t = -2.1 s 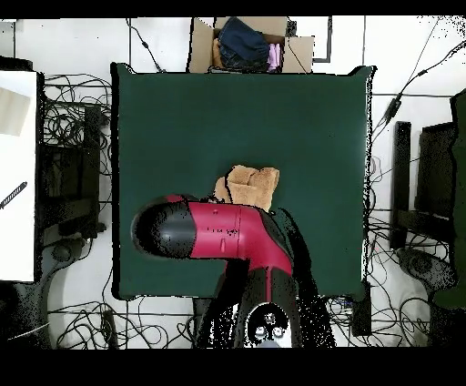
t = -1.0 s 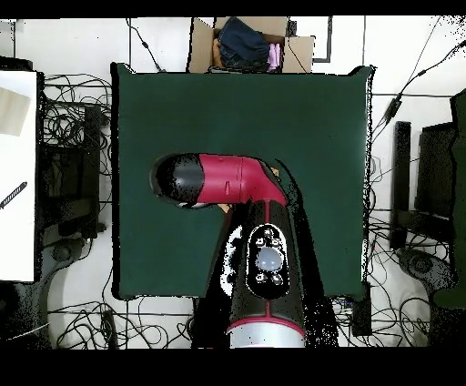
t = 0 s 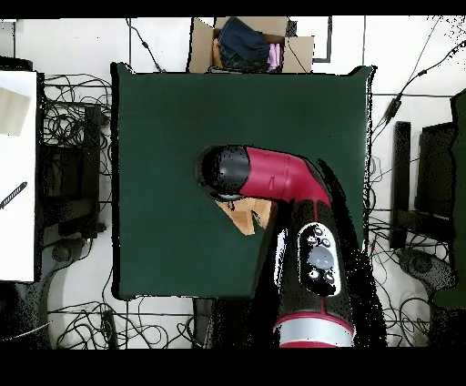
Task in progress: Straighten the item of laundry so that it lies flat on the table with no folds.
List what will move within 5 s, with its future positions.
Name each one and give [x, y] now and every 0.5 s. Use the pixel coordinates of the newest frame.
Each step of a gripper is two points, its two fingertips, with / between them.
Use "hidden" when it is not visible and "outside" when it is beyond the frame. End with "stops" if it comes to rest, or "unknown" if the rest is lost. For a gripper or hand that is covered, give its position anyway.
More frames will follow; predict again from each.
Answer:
black two-finger gripper: [226, 170]/[248, 174] [238, 172]/[259, 177] [236, 174]/[257, 178] [231, 176]/[251, 181] [228, 180]/[248, 184] [228, 183]/[247, 187] [228, 187]/[244, 191] [229, 193]/[236, 195] [227, 198]/[231, 199] [226, 201]/[230, 202] [232, 202]/[236, 202]

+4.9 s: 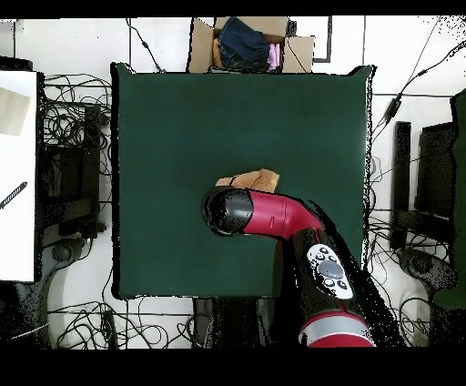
tan towel: [245, 200] [245, 199] [245, 199] [245, 199] [245, 198] [245, 198] [245, 199] [233, 193] [215, 195] [209, 194] [208, 195]
black two-finger gripper: [230, 202]/[234, 202] [236, 202]/[241, 202] [238, 202]/[242, 202] [238, 201]/[242, 202] [237, 199]/[241, 200] [237, 197]/[241, 198] [234, 200]/[239, 200] [217, 203]/[222, 205] [198, 210]/[202, 211] [207, 210]/[211, 212] [210, 217]/[214, 219]

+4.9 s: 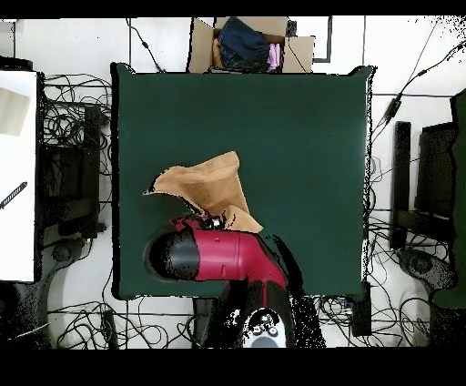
tan towel: [209, 193] [202, 203] [201, 205] [201, 205] [201, 207] [202, 218] stops
black two-finger gripper: [216, 213]/[220, 214] [188, 236]/[193, 238] [190, 240]/[195, 243] [198, 243]/[203, 245] [186, 249]/[206, 252] [182, 257]/[202, 261] [192, 257]/[211, 263] [205, 249]/[224, 256] [202, 233]/[221, 241] [213, 228]/[232, 235] [213, 227]/[232, 235]

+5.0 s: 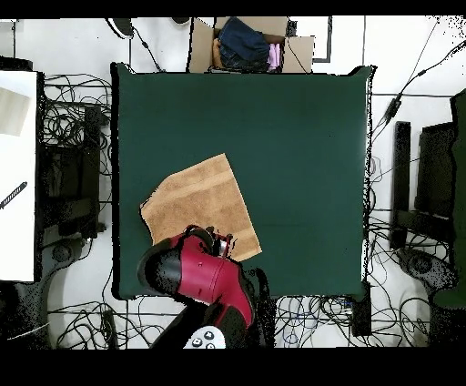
black two-finger gripper: [213, 227]/[232, 235] [207, 229]/[226, 235] [201, 232]/[220, 237] [198, 231]/[217, 234] [197, 230]/[215, 232] [198, 227]/[216, 231] [199, 224]/[217, 228] [192, 213]/[210, 217] [181, 203]/[197, 206] [176, 198]/[193, 201] [174, 195]/[190, 199]

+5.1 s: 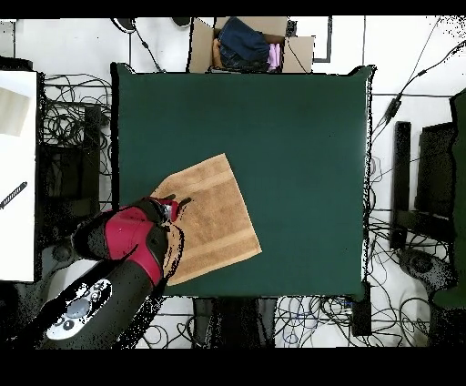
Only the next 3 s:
black two-finger gripper: [174, 195]/[190, 199] [173, 194]/[189, 197] [168, 193]/[184, 196] [167, 192]/[183, 196] [172, 189]/[189, 192] [181, 182]/[198, 187] [182, 180]/[200, 186]

